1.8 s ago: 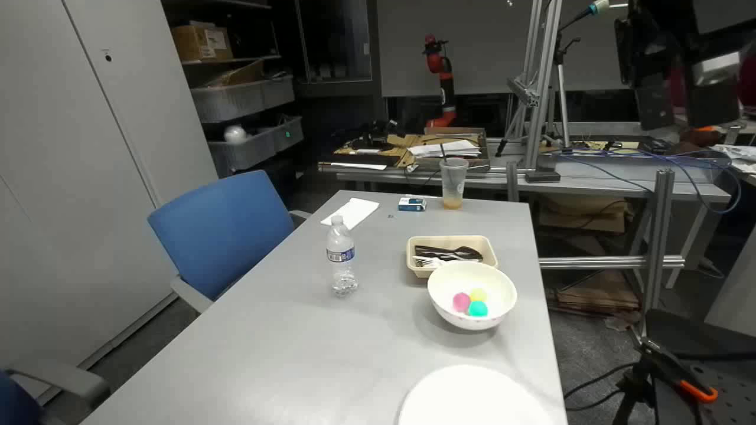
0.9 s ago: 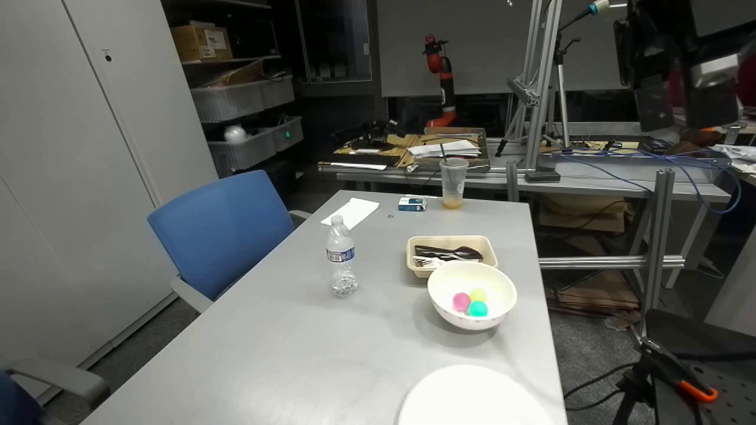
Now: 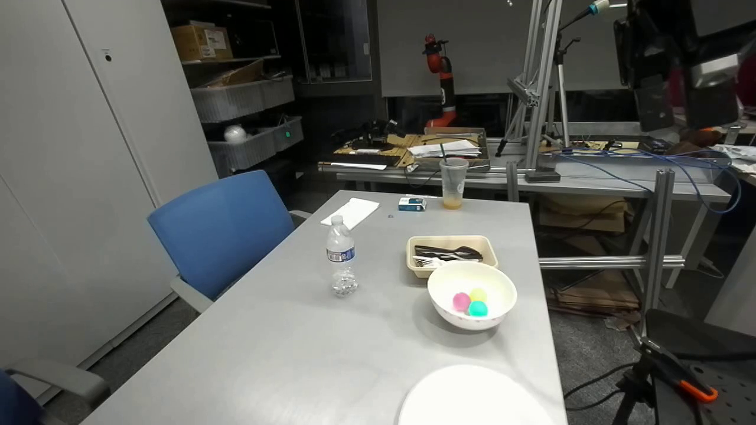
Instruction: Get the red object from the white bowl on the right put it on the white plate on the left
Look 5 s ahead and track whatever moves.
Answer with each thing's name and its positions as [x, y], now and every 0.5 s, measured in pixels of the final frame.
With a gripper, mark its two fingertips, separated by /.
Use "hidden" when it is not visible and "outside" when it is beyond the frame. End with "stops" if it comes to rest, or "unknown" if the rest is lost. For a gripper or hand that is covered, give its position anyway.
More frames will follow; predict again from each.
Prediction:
gripper: [658, 126]/[704, 125] [658, 126]/[704, 125] [658, 107]/[710, 99] outside outside [525, 83]/[493, 94] [528, 164]/[490, 183] [530, 167]/[491, 186] [508, 193]/[470, 211] [501, 227]/[465, 243] [506, 238]/[471, 254]

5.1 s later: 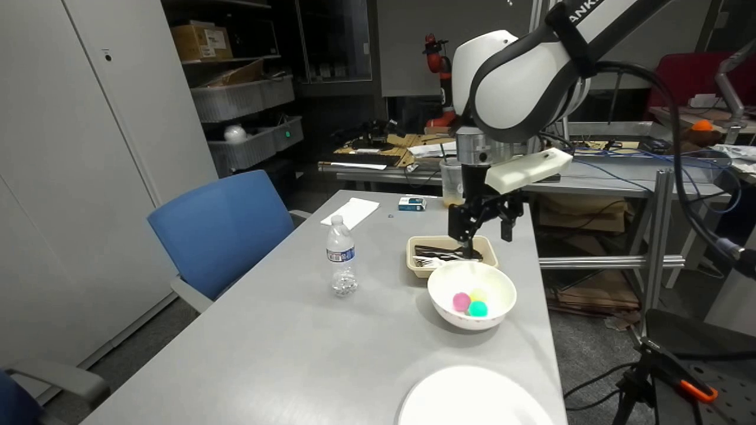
pinkish-red ball: [462, 302] [462, 302] [462, 302] [462, 302] [462, 302] [460, 304] [459, 306] [459, 310] [462, 312] [465, 313] [467, 287]
green ball: [478, 311] [478, 311] [478, 311] [478, 311] [478, 311] [478, 311] [477, 312] [479, 312] [481, 312] [485, 313] [461, 301]
yellow ball: [478, 296] [478, 296] [478, 296] [478, 296] [478, 296] [479, 297] [481, 299] [485, 300] [488, 300] [493, 302] [477, 311]
gripper: [507, 240]/[472, 256] [497, 264]/[463, 279] [492, 278]/[459, 292] [488, 283]/[457, 295] [479, 288]/[452, 298] [470, 295]/[461, 298] [468, 294]/[461, 297] [481, 292]/[456, 302] [486, 292]/[454, 305] stops

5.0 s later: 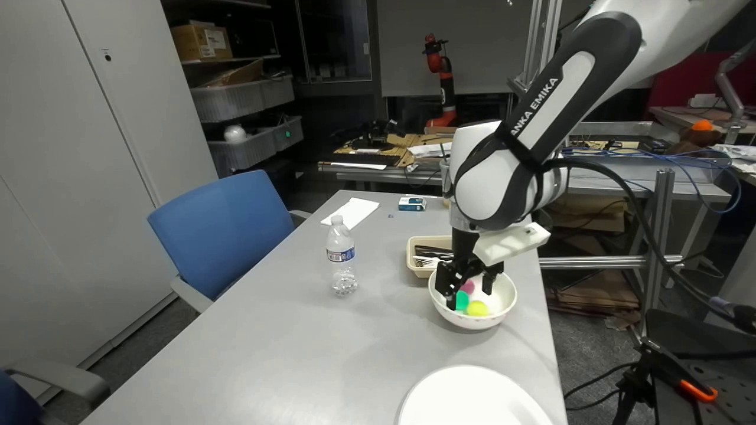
pinkish-red ball: [467, 287] [473, 307] [463, 302] [456, 298] stops
green ball: [461, 301] [479, 295] [478, 304] [476, 311] stops
yellow ball: [477, 311] [461, 301] [473, 299] [482, 299] stops
gripper: [487, 293]/[454, 308] [488, 287]/[455, 301] [484, 280]/[451, 294] [488, 280]/[456, 293] [486, 286]/[455, 300] [479, 283]/[449, 296] [473, 282]/[444, 295] [474, 284]/[444, 297] [474, 286]/[444, 299] stops

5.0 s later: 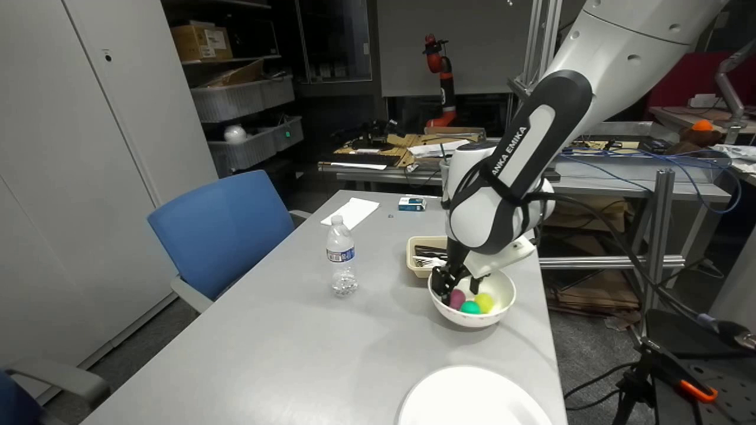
pinkish-red ball: [456, 299] [458, 299] [458, 290] [456, 282] [449, 298] [446, 317] [460, 352] [468, 382] [470, 396] stops
gripper: [474, 292]/[448, 303] [464, 298]/[450, 304] [464, 294]/[450, 300] [462, 271]/[448, 278] [451, 279]/[438, 288] [450, 319]/[437, 329] [466, 355]/[453, 366] [477, 380]/[465, 393] [488, 372]/[461, 399] [492, 334]/[467, 360] [490, 280]/[466, 306]

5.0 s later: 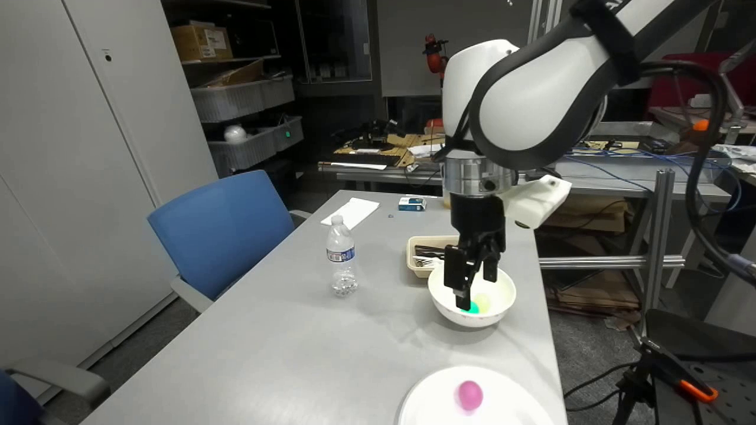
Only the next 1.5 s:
gripper: [490, 280]/[466, 306] [497, 261]/[471, 286] stops

